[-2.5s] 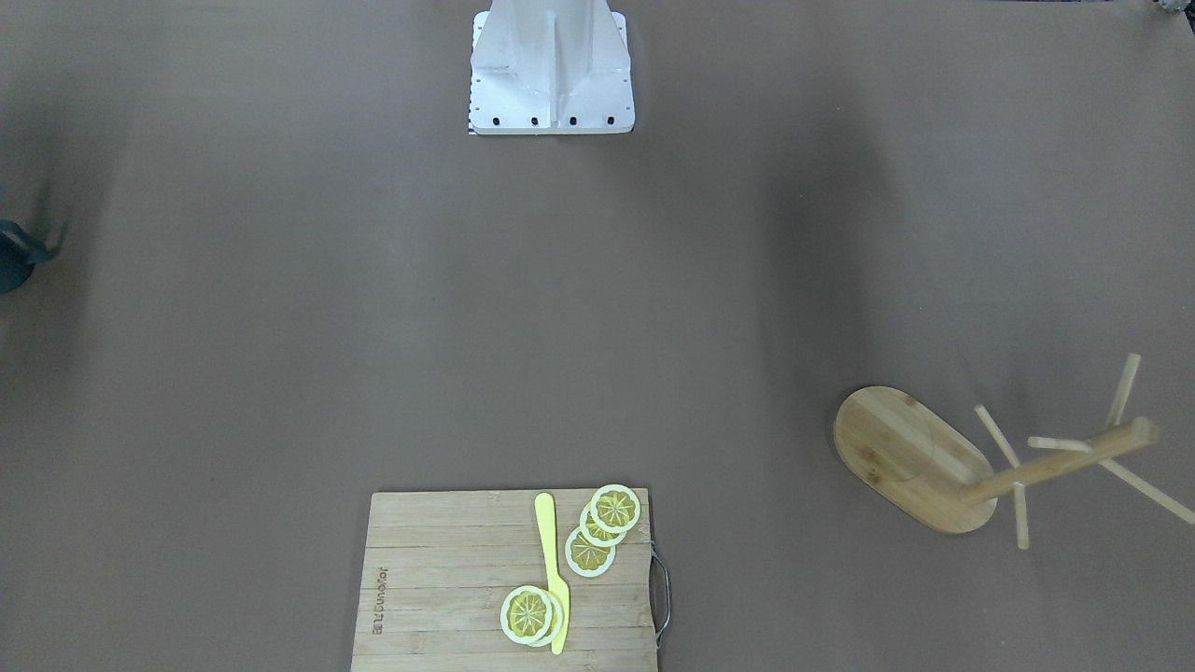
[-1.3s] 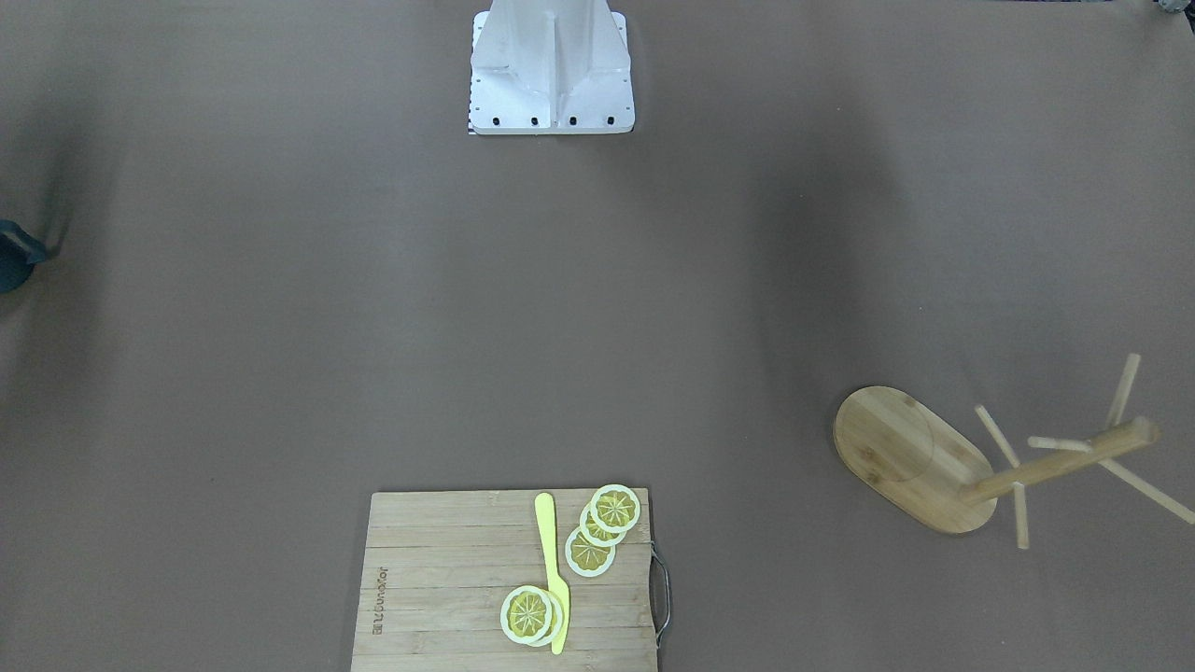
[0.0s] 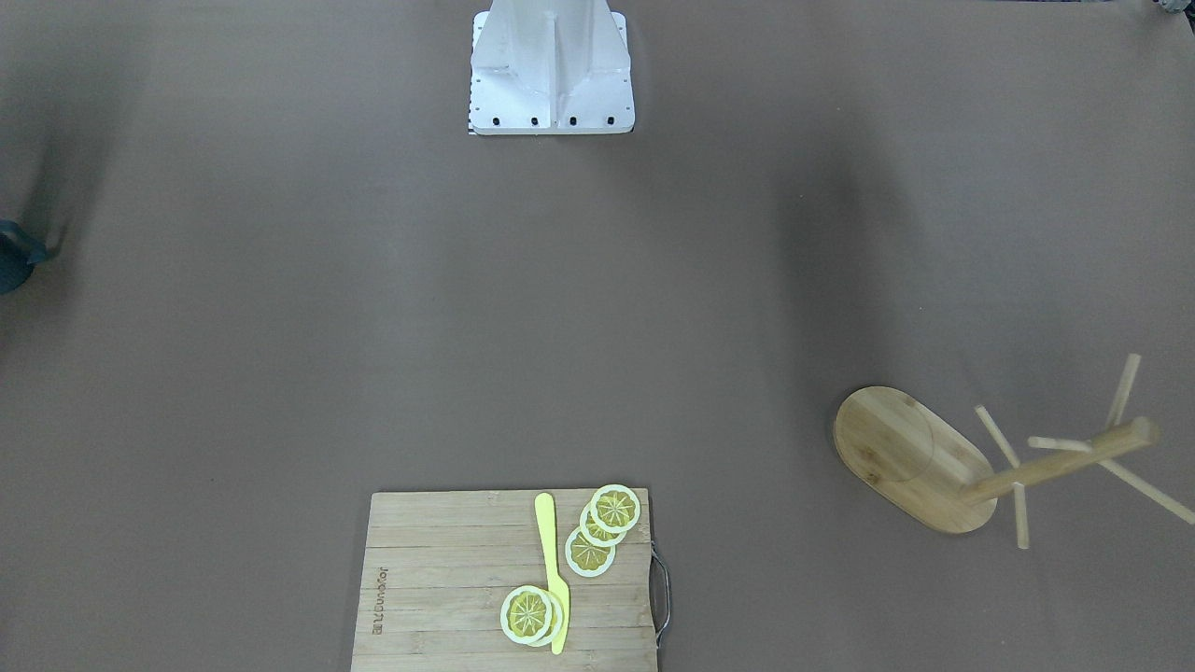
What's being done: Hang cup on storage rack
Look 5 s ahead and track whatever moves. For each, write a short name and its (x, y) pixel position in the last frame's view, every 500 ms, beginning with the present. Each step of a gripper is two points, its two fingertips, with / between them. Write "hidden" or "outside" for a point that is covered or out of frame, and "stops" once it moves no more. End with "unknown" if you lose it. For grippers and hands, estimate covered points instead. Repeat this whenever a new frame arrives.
blue mug: (6, 256) (4, 256) (2, 272) (1, 290) (15, 343) (98, 380) (241, 378) (385, 376) (464, 361) (510, 341) (551, 323)
robot's right gripper: outside outside outside outside outside (26, 407)/(23, 408) (215, 428)/(212, 429) (356, 382)/(353, 382) (462, 327)/(459, 326) (523, 297)/(520, 296) (544, 305)/(515, 296)

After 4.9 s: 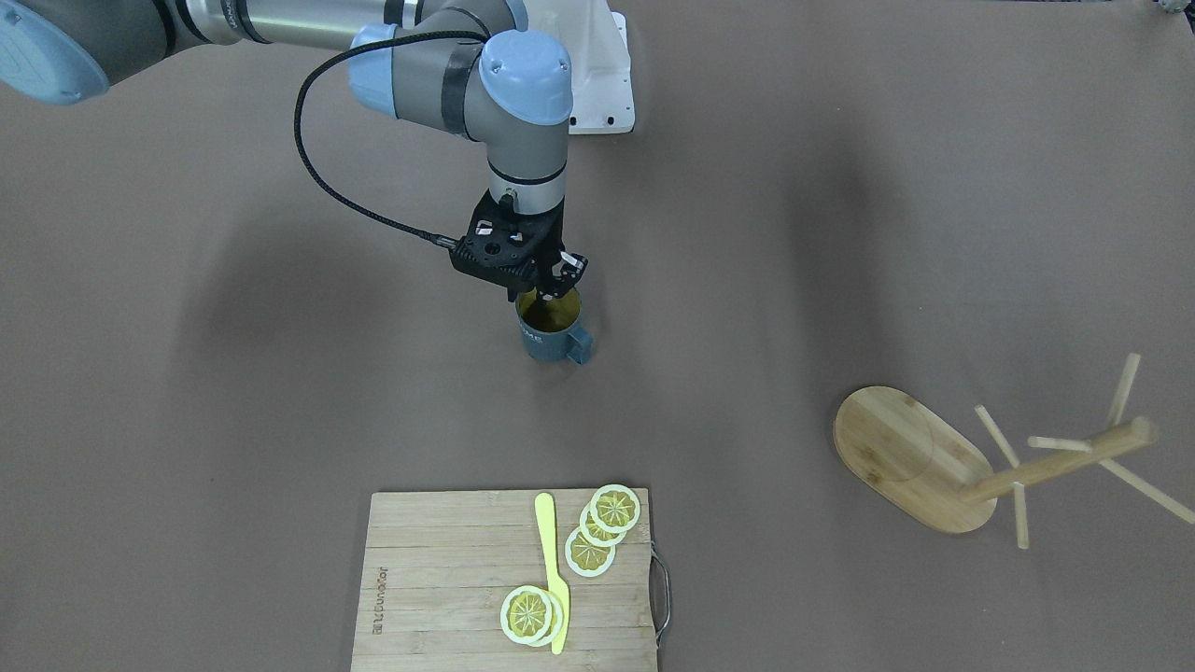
robot's left gripper: outside outside outside outside/(1141, 194) (1068, 281)/(996, 230) (850, 346)/(788, 294) (731, 358)/(676, 308) (684, 377)/(638, 331) (643, 363)/(608, 321) (610, 364)/(581, 327) (595, 364)/(572, 336)
robot's right gripper: (539, 304)/(518, 297) (557, 306)/(488, 293) (457, 350)/(376, 342) (257, 393)/(166, 396) (30, 386)/outside outside outside outside stops

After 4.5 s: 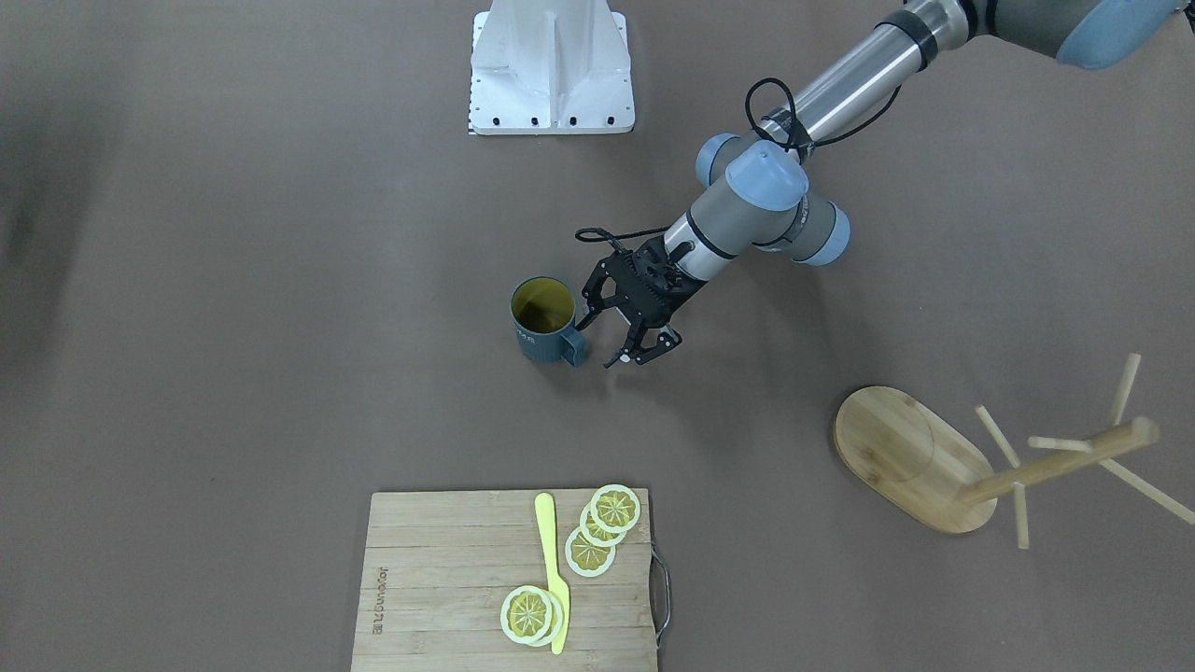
blue mug: (545, 323) (541, 323) (540, 323) (537, 322) (531, 321) (528, 319) (529, 310) (555, 331) (581, 353) (611, 371) (649, 376)
robot's left gripper: (609, 364)/(580, 327) (595, 365)/(572, 336) (599, 375)/(576, 347) (591, 373)/(569, 345) (579, 368)/(558, 342) (568, 358)/(555, 341) (555, 342)/(554, 340) (562, 350)/(560, 347) (604, 386)/(602, 384) (661, 398)/(659, 396) (695, 400)/(694, 399)

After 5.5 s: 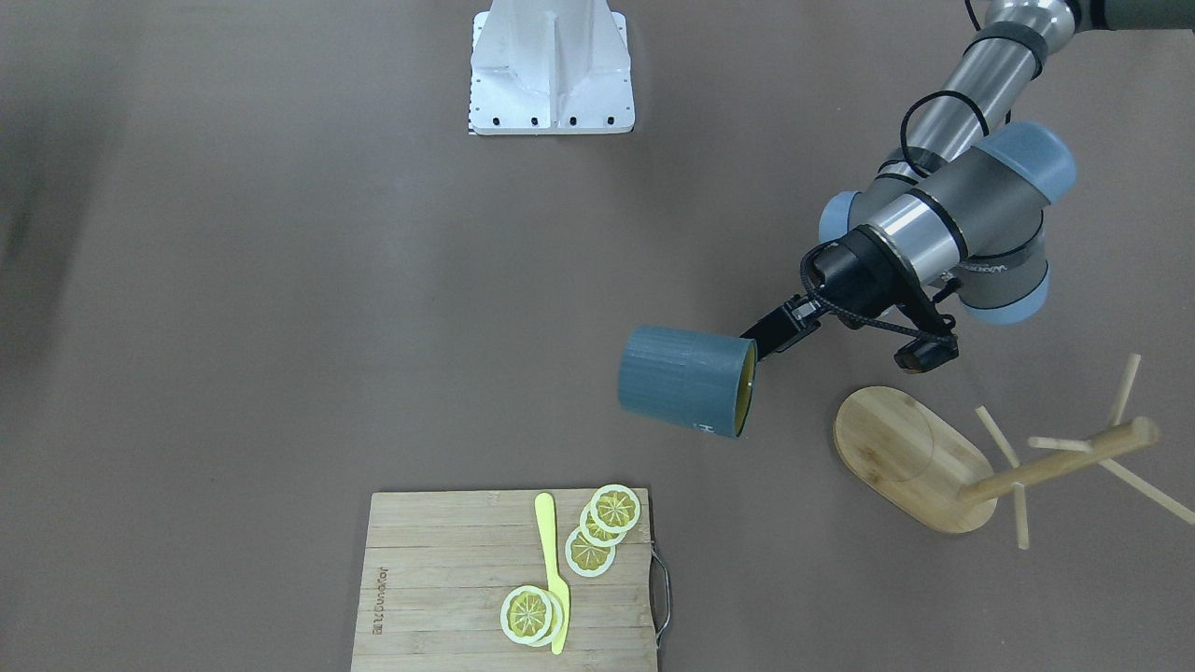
blue mug: (687, 381) (752, 389) (817, 397) (872, 402) (916, 403) (960, 404) (988, 406) (989, 410) (987, 419) (998, 431) (1014, 441)
robot's left gripper: (707, 378)/(707, 378) (722, 369)/(724, 369) (760, 376)/(763, 377) (823, 374)/(827, 376) (869, 373)/(872, 374) (905, 374)/(909, 375) (927, 383)/(930, 384) (926, 385)/(930, 387) (915, 390)/(919, 391) (925, 404)/(929, 405) (943, 415)/(947, 416)

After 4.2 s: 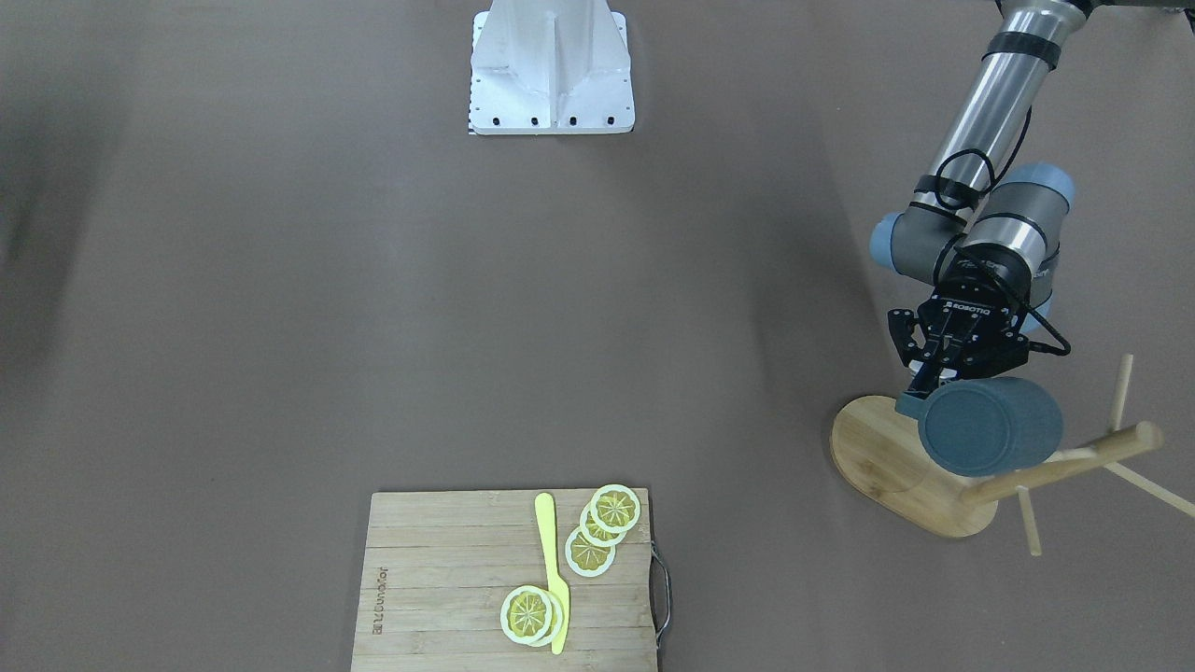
blue mug: (986, 426) (1009, 436) (1017, 446) (1022, 457) (1026, 463) stops
robot's left gripper: (915, 398)/(919, 399) (936, 409)/(940, 410) (948, 422)/(952, 424) (954, 430)/(958, 431) (960, 429)/(964, 430) (947, 425)/(972, 432) (917, 398)/(1008, 421) (906, 365)/(1003, 386) (859, 318)/(946, 316) (792, 278)/(842, 246) (790, 247)/(805, 190)

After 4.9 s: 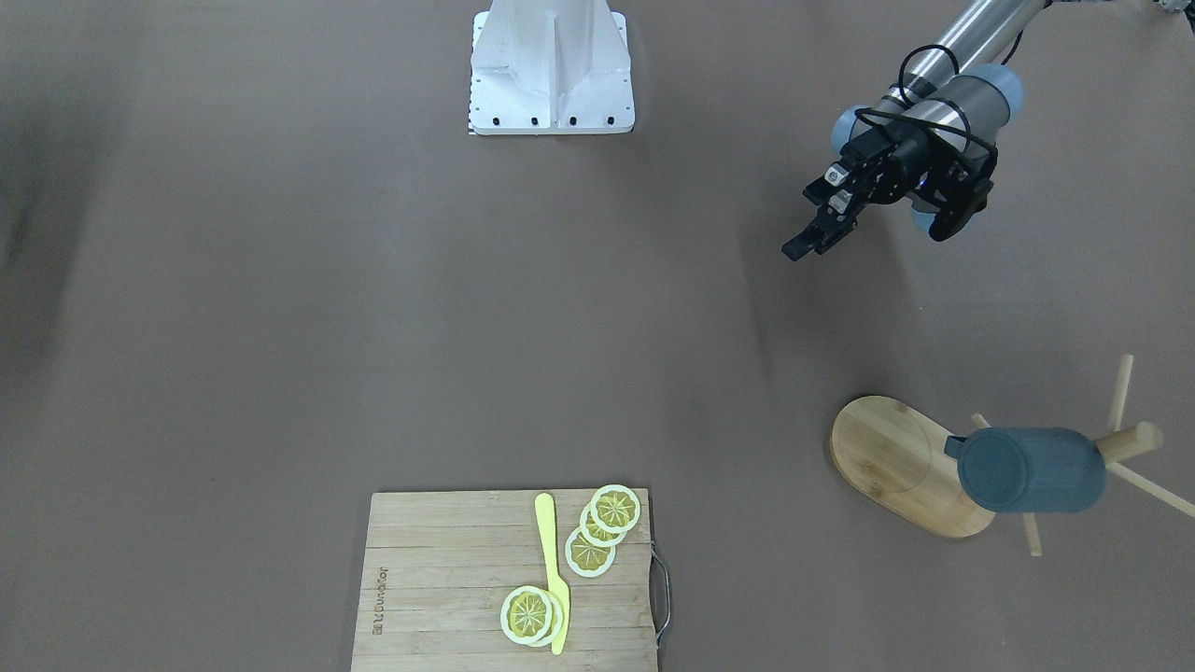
robot's left gripper: (788, 254)/(809, 200) (812, 227)/(793, 159) (844, 260)/(793, 205) (899, 290)/(832, 252) (996, 326)/(917, 300) (1183, 339)/(1085, 315) outside/(1175, 266) outside/(1193, 233) outside outside outside

